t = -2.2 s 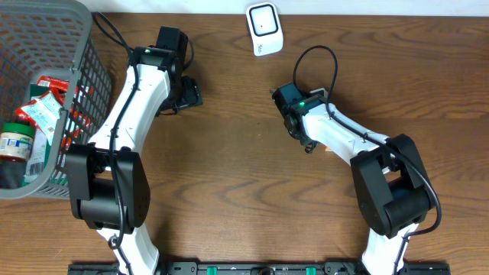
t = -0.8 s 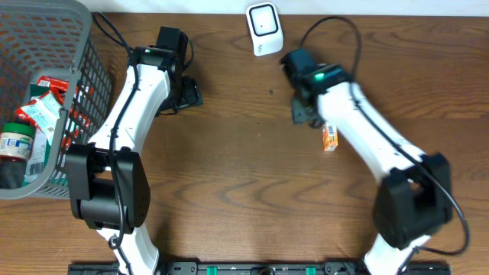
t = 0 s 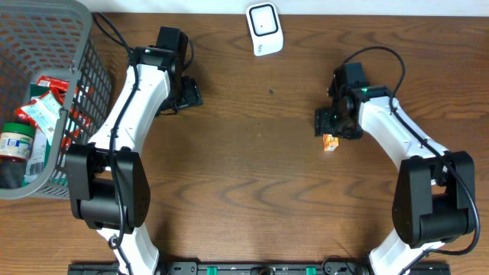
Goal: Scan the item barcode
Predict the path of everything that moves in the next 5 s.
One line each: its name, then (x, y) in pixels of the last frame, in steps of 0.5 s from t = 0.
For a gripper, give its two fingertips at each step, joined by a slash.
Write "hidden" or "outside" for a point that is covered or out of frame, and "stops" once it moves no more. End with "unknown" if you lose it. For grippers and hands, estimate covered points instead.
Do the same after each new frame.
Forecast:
robot's left gripper: (161, 108)/(191, 100) (161, 108)/(191, 100) (161, 108)/(191, 100) (161, 108)/(191, 100) (161, 108)/(191, 100) (161, 108)/(191, 100) (161, 108)/(191, 100) (162, 99)/(192, 91) (172, 88)/(181, 86) (11, 60)/(41, 32) outside/(15, 84)
robot's right gripper: (317, 130)/(340, 132) (324, 135)/(332, 136) (319, 126)/(334, 127) (327, 98)/(356, 100) (395, 99)/(433, 113) stops

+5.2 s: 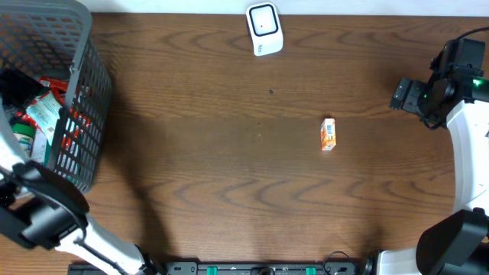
pale teal wipes packet: (44, 115) (44, 115) (44, 115) (44, 115) (44, 115) (44, 114) (44, 115) (44, 115) (44, 115) (43, 115) (29, 101)
robot's left gripper: (7, 113)/(28, 90) (18, 120)/(40, 100) (22, 127)/(43, 107) (22, 130)/(41, 111) (29, 127)/(42, 114) (33, 122)/(37, 118) outside outside/(16, 84) (24, 133)/(42, 113) (35, 125)/(41, 118) (25, 110)/(26, 108)

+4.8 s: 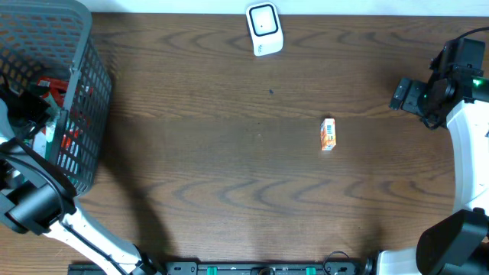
pale teal wipes packet: (43, 114) (9, 82) (122, 81) (224, 95) (264, 120) (280, 130) stops
robot's left gripper: (36, 121)/(38, 119) outside (94, 63)/(96, 61) (240, 100)/(242, 100) (275, 123)/(277, 123) (270, 115)/(282, 114) (278, 129)/(279, 129) (270, 135)/(276, 136) (278, 138)/(281, 138) (280, 145)/(285, 146) (256, 108)/(261, 109)

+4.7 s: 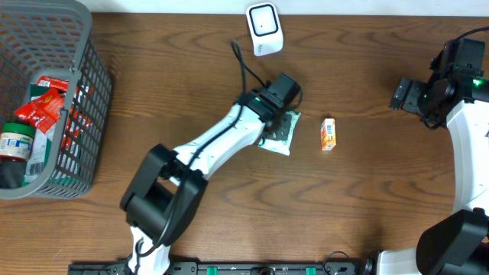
pale teal wipes packet: (280, 129) (280, 129) (285, 133) (292, 137) (295, 138) (299, 139) (303, 140) stops
robot's left gripper: (274, 127)/(279, 128) (253, 107)/(257, 108) (272, 121)/(276, 122) (281, 127)/(285, 128) (283, 131)/(287, 131) (284, 136)/(288, 136) (291, 138)/(295, 138) (288, 136)/(298, 137) (243, 98)/(267, 101) (52, 62)/(89, 45) outside/(34, 74)

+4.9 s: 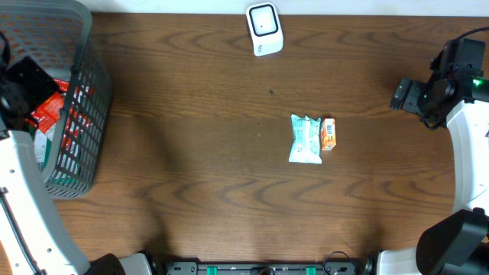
red snack bag: (48, 117) (48, 117) (48, 117) (48, 117) (48, 117) (48, 117) (48, 117) (47, 117) (21, 80) (108, 93) (194, 106)
robot's left gripper: outside/(35, 74) outside/(34, 74) outside/(28, 52) outside/(27, 70) (18, 136)/(39, 106) (25, 130)/(39, 111) (33, 137)/(46, 118) (42, 130)/(48, 120) (1, 83)/(2, 82) (44, 78)/(46, 76) (194, 98)/(196, 97)

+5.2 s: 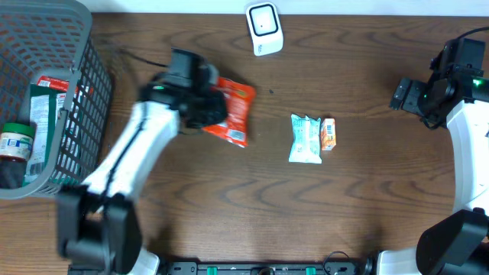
red snack bag: (228, 111) (256, 120) (264, 122) (270, 124) (273, 127) stops
robot's left gripper: (230, 112)/(232, 112) (269, 125)/(270, 125) (257, 120)/(277, 119) (256, 125)/(261, 125) (258, 126)/(268, 127) (269, 110)/(270, 110) (270, 117)/(272, 118) (234, 76)/(237, 76) (49, 63)/(79, 48) outside/(1, 107) outside/(21, 127)

